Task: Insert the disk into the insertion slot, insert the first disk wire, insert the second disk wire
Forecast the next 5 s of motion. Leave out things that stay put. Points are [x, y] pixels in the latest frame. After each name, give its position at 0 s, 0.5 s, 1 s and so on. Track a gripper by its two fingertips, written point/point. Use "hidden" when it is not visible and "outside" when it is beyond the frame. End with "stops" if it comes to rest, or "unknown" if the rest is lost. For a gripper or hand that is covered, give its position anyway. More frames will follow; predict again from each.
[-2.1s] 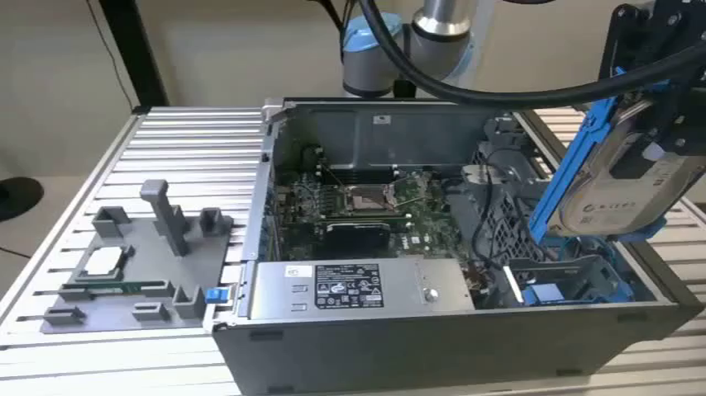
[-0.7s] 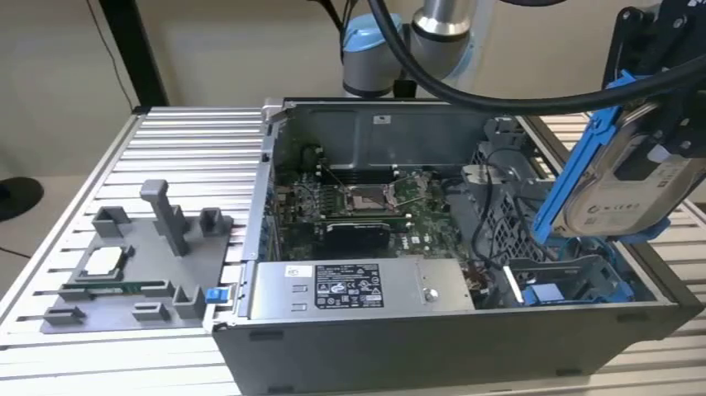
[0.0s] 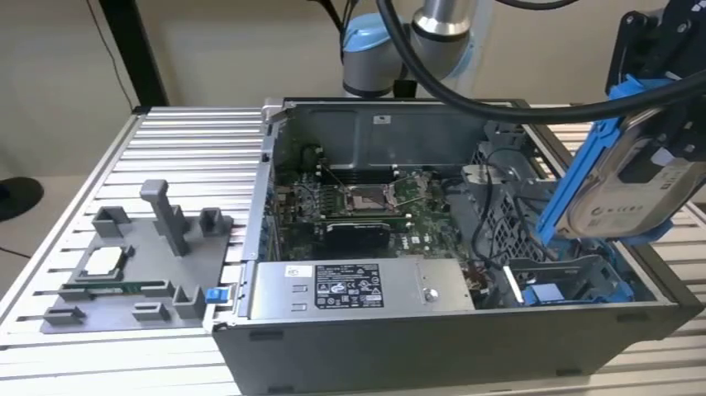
hard disk in blue caddy: [633, 167] [634, 170] [635, 173] [633, 178] [629, 183] [626, 186] [623, 189] [620, 192] [617, 194] stops
gripper: [621, 168]/[621, 168] [622, 170]/[622, 170] [622, 173]/[622, 173] [619, 179]/[619, 179] [614, 185]/[614, 185] [613, 187]/[613, 187] [613, 187]/[613, 187] [609, 191]/[609, 191] [605, 195]/[605, 195] stops

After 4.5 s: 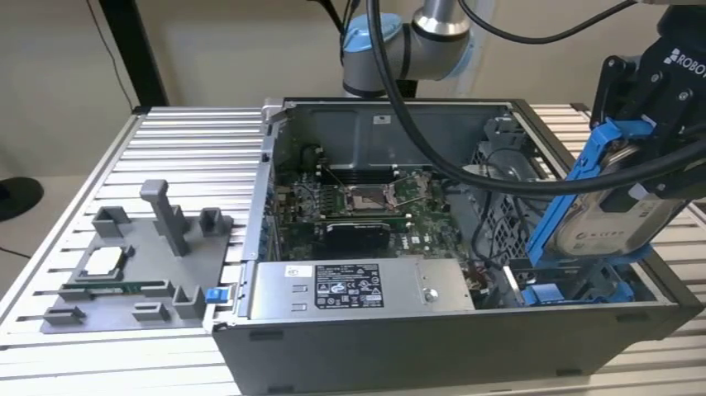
hard disk in blue caddy: [613, 197] [613, 198] [611, 200] [607, 203] [604, 207] [600, 211] [597, 215] [596, 216] stops
gripper: [603, 197]/[603, 197] [603, 197]/[603, 197] [601, 199]/[601, 199] [597, 203]/[597, 203] [592, 208]/[592, 208] [589, 211]/[589, 211] [589, 212]/[589, 212] stops

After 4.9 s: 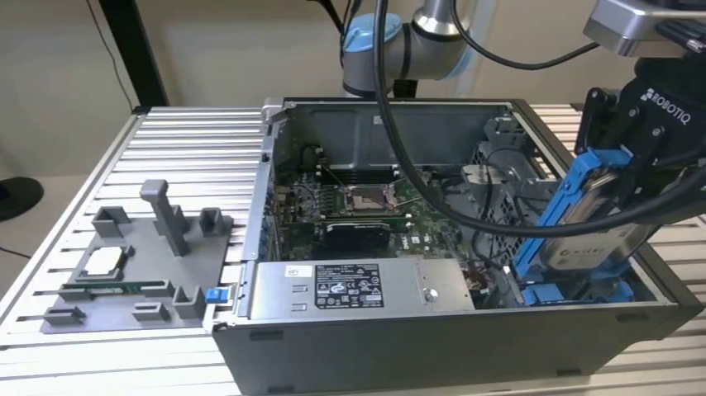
hard disk in blue caddy: [592, 220] [591, 222] [590, 223] [588, 225] [587, 228] [584, 232] [581, 237] [577, 243] [574, 247] [570, 253] [568, 256]
gripper: [586, 216]/[586, 216] [585, 217]/[585, 217] [582, 219]/[582, 219] [581, 220]/[581, 220] [581, 222]/[581, 222] [578, 226]/[578, 226] [574, 232]/[574, 232] [570, 238]/[570, 238] [566, 243]/[566, 243] [562, 248]/[562, 248] [561, 250]/[561, 250]

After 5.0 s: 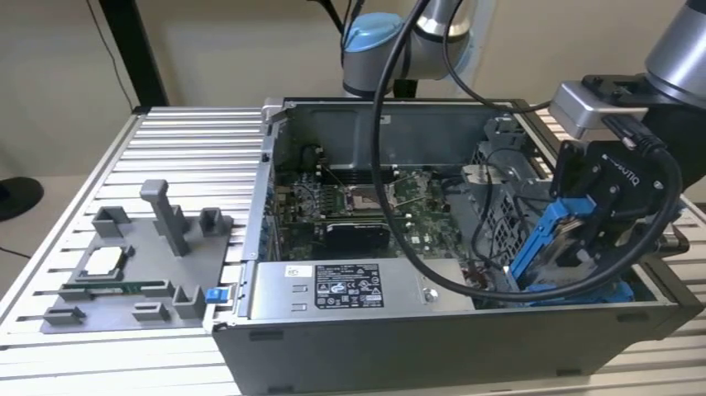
hard disk in blue caddy: [568, 256] [559, 271] [550, 285] [542, 299] stops
gripper: [561, 250]/[561, 250] [560, 251]/[560, 251] [546, 212]/[591, 280] [547, 211]/[592, 279] [554, 199]/[603, 267] [557, 197]/[606, 265] [563, 186]/[614, 254] [565, 181]/[616, 246] [569, 172]/[619, 234] [564, 170]/[611, 230] [557, 173]/[603, 233]

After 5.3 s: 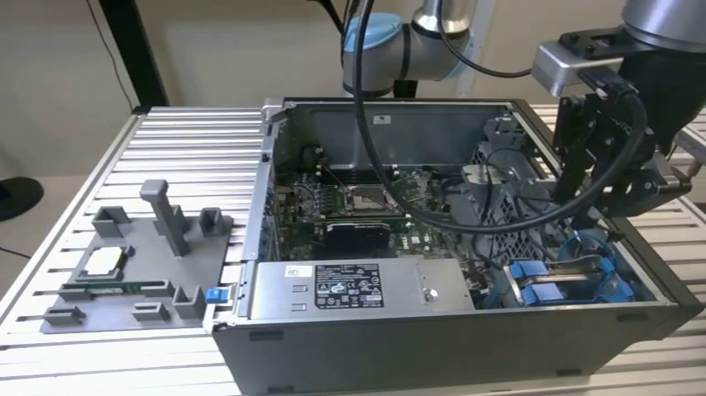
gripper: [555, 173]/[600, 233] [554, 169]/[601, 229] [555, 167]/[601, 228] [555, 168]/[602, 230] [555, 169]/[602, 231] [570, 207]/[570, 207] [570, 207]/[570, 207] [569, 207]/[569, 207] [570, 209]/[570, 209] [576, 215]/[576, 215] [581, 222]/[581, 222]

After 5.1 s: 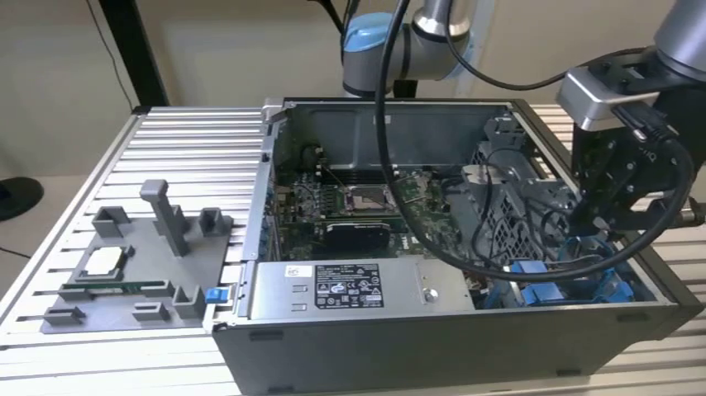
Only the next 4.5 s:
gripper: [582, 223]/[582, 223] [581, 230]/[581, 230] [582, 231]/[582, 231] [582, 232]/[582, 232] [582, 236]/[582, 236] [581, 239]/[581, 239] [582, 242]/[582, 242] [583, 245]/[583, 245] [586, 244]/[586, 244] [590, 240]/[590, 240]

